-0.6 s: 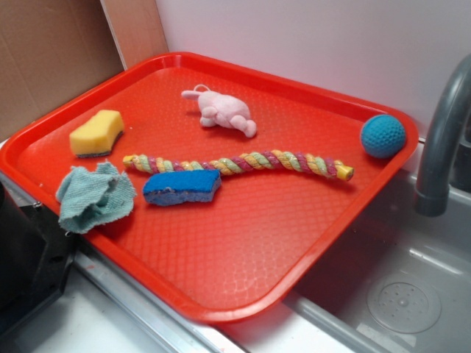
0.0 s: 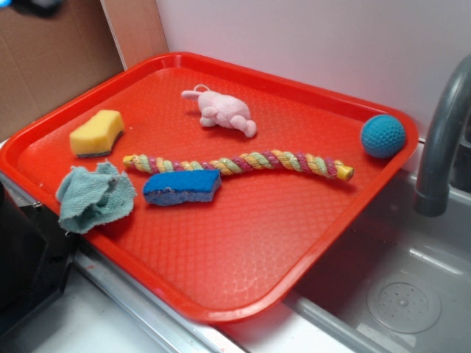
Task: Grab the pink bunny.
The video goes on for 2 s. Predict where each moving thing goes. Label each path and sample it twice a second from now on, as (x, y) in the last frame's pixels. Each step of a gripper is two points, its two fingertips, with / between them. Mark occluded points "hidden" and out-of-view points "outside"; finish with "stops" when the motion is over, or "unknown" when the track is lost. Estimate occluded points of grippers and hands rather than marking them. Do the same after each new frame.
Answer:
pink plush bunny: (222, 111) (221, 111) (212, 112) (204, 113) (199, 114)
robot's right gripper: (19, 16)/(60, 22) (122, 60)/(180, 43) (177, 90)/(230, 78) (202, 116)/(244, 112) (159, 65)/(191, 62)

